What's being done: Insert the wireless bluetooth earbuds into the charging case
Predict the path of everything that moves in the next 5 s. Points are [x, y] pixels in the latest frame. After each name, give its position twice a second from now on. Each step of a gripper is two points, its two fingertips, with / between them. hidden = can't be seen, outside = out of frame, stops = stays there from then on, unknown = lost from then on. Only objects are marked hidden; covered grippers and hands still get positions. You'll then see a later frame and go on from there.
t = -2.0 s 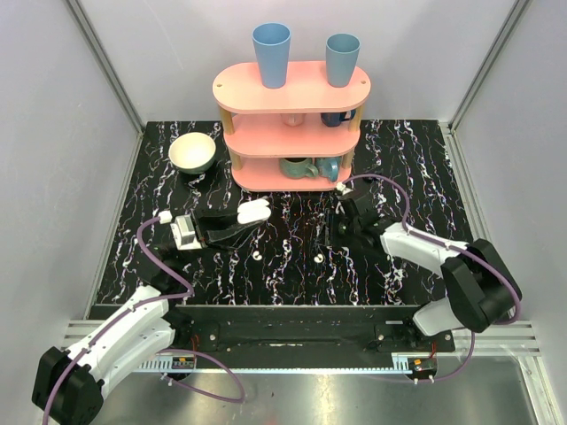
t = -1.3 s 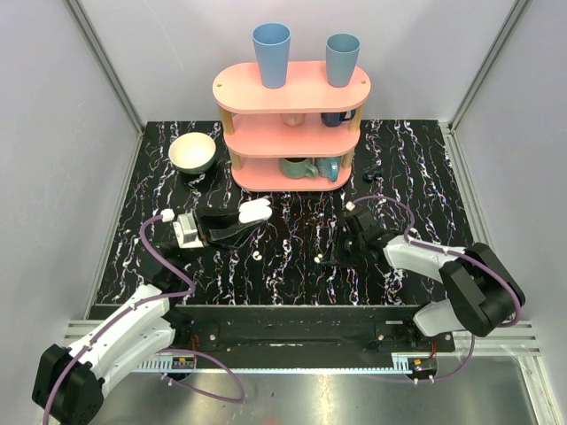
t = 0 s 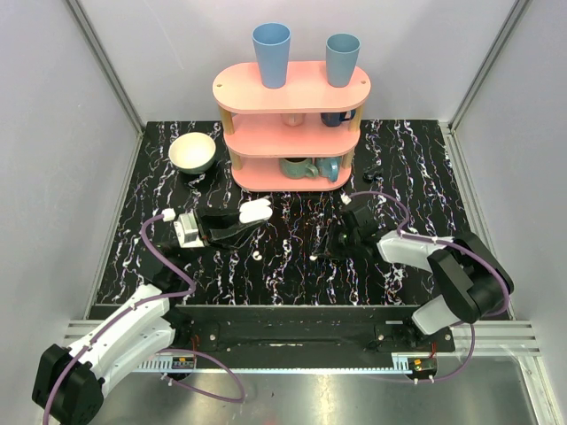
white charging case: [256, 211] [256, 211] [257, 209] [258, 207] [260, 205] [261, 202] [263, 200] [270, 203] [273, 203] [275, 205] [276, 206]
white earbud: [314, 257] [313, 257] [306, 238] [297, 214] [288, 193] [283, 196] [282, 196] [280, 199] [280, 201] [281, 205] [281, 206]
robot's left gripper: [258, 209]/[262, 218] [259, 209]/[262, 218] [260, 209]/[265, 218] [261, 206]/[266, 214] [261, 201]/[266, 209] [260, 197]/[266, 204] [263, 195]/[269, 203] [269, 198]/[274, 206] [273, 199]/[278, 207] [274, 201]/[279, 209] [275, 203]/[281, 211]
robot's right gripper: [314, 253]/[318, 255] [313, 254]/[315, 254] [308, 229]/[309, 229] [299, 189]/[299, 189] [292, 191]/[293, 192] [287, 195]/[287, 196] [285, 195]/[286, 196] [283, 197]/[284, 198] [283, 202]/[283, 203] [284, 205]/[284, 206] [284, 206]/[284, 207]

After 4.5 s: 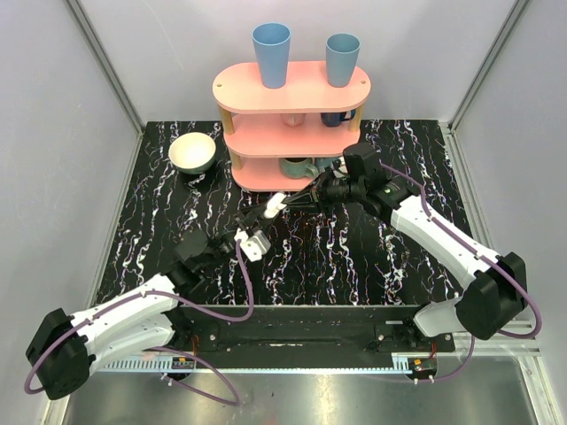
white charging case: [275, 205] [276, 206] [276, 207] [275, 204] [268, 202] [243, 198] [228, 196] [223, 198] stops
white earbud: [281, 205] [281, 206] [281, 207] [279, 205] [272, 202] [245, 200] [231, 198] [226, 199] stops
robot's left gripper: [274, 201]/[279, 209] [276, 203]/[281, 211] [277, 204]/[282, 212] [275, 200]/[281, 208] [268, 197]/[275, 204] [244, 194]/[252, 201] [229, 192]/[238, 199] [224, 193]/[233, 200] stops
robot's right gripper: [284, 205]/[284, 206] [284, 207]/[284, 207] [283, 203]/[286, 210] [286, 197]/[292, 208] [293, 190]/[299, 201] [296, 210]/[304, 216] [266, 253]/[273, 252] [252, 253]/[260, 251] [253, 251]/[262, 249] [254, 254]/[260, 252] [258, 250]/[259, 250]

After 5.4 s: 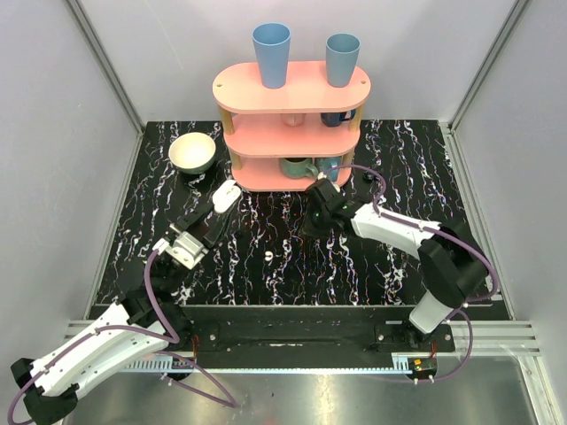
white charging case: [227, 196] [227, 196] [227, 196] [227, 196] [227, 196] [227, 196] [231, 196] [234, 193] [234, 192] [241, 190] [245, 188]
white earbud: [229, 197] [229, 197] [229, 197] [229, 197] [229, 197] [230, 198] [233, 198] [236, 195] [237, 193] [243, 192] [247, 190]
white earbud: [268, 256] [269, 256] [269, 256] [269, 256] [268, 256] [267, 255] [264, 247] [277, 214] [270, 187] [260, 183] [254, 186]
robot's left gripper: [227, 192]/[236, 199] [227, 192]/[236, 198] [227, 192]/[236, 198] [227, 192]/[235, 198] [227, 192]/[235, 198] [226, 192]/[235, 198] [230, 194]/[239, 200] [232, 190]/[241, 196] [233, 188]/[242, 193] [240, 186]/[249, 191] [242, 184]/[251, 189]
robot's right gripper: [299, 235]/[301, 235] [275, 235]/[281, 237] [266, 255]/[273, 256] [270, 255]/[276, 256] [269, 258]/[275, 259] [269, 258]/[271, 258] [268, 252]/[268, 252] [280, 218]/[280, 218] [274, 188]/[274, 188] [263, 186]/[263, 186] [259, 189]/[259, 189]

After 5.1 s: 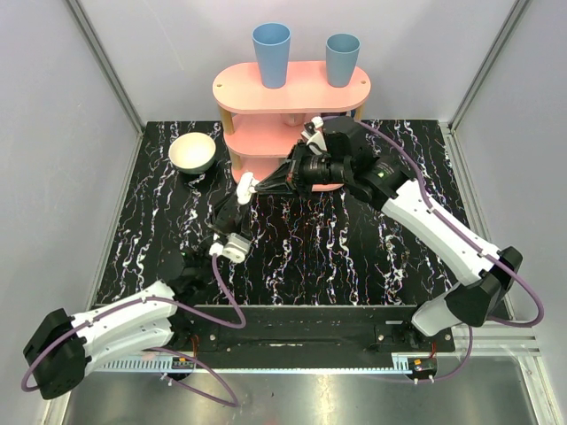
white earbud: [253, 187] [250, 191] [249, 194] [248, 195] [249, 197] [250, 198] [250, 199] [251, 199] [248, 196] [245, 192] [252, 192]
robot's left gripper: [243, 184]/[252, 189] [243, 183]/[252, 188] [244, 183]/[253, 188] [246, 183]/[254, 188] [247, 183]/[255, 188] [248, 184]/[257, 189] [250, 185]/[258, 190] [250, 186]/[258, 191] [249, 185]/[258, 190] [245, 182]/[254, 188] [255, 184]/[263, 191]
robot's right gripper: [258, 190]/[258, 190] [256, 195]/[256, 195] [255, 196]/[255, 196] [255, 198]/[255, 198] [254, 200]/[254, 200] [255, 201]/[255, 201] [254, 200]/[256, 202] [251, 198]/[257, 203] [255, 193]/[264, 200] [270, 192]/[270, 192] [262, 189]/[262, 189]

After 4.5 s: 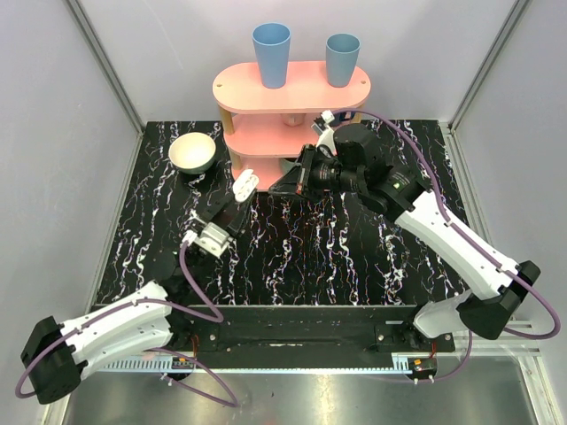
white charging case: [245, 185] [254, 187] [262, 188] [268, 192] [272, 194] [271, 193] [269, 190] stops
white earbud: [248, 185] [257, 186] [266, 188] [271, 191] [275, 194] [276, 195] hidden hidden hidden [275, 192] hidden
white earbud: [245, 191] [253, 192] [261, 193] [265, 196] [268, 197] [268, 196] [265, 193] [265, 191] [266, 193] [268, 195] hidden
robot's left gripper: [245, 182]/[254, 188] [256, 184]/[264, 191] [262, 185]/[270, 192] [282, 200]/[287, 209] [276, 192]/[281, 201] [274, 190]/[278, 199] [272, 188]/[277, 196] [266, 182]/[272, 188] [266, 181]/[271, 188] [273, 191]/[277, 199] [280, 195]/[284, 201]
robot's right gripper: [270, 192]/[270, 192] [263, 189]/[263, 189] [278, 169]/[278, 169] [269, 170]/[269, 170] [268, 175]/[268, 175] [267, 176]/[267, 176] [270, 178]/[270, 178] [264, 190]/[264, 190] [271, 182]/[272, 182] [267, 177]/[269, 177] [265, 185]/[266, 184]

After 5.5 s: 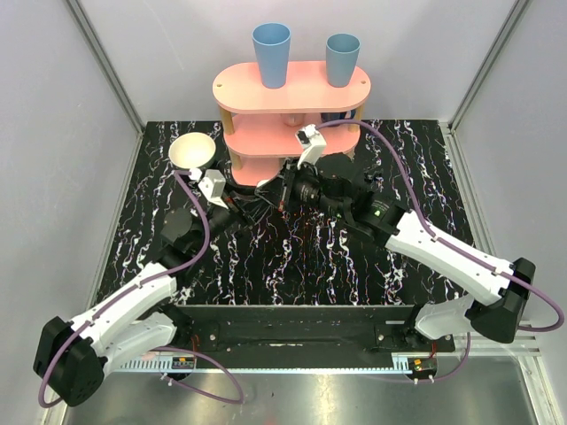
white charging case: [268, 187] [266, 186] [263, 186] [265, 191] [266, 193] [267, 195] [269, 200] [265, 204] [260, 207] stops
robot's left gripper: [271, 186]/[276, 191] [263, 182]/[268, 188] [263, 182]/[268, 190] [270, 192]/[274, 201] [270, 193]/[274, 202] [271, 194]/[275, 204] [272, 199]/[276, 209] [266, 204]/[269, 216] stops
robot's right gripper: [256, 195]/[257, 194] [262, 189]/[271, 186] [268, 190]/[278, 187] [273, 187]/[283, 184] [274, 187]/[280, 186] [273, 189]/[282, 186] [278, 191]/[285, 188] [283, 202]/[287, 195] [277, 218]/[278, 212] [274, 211]/[277, 206] [278, 206]/[280, 201]

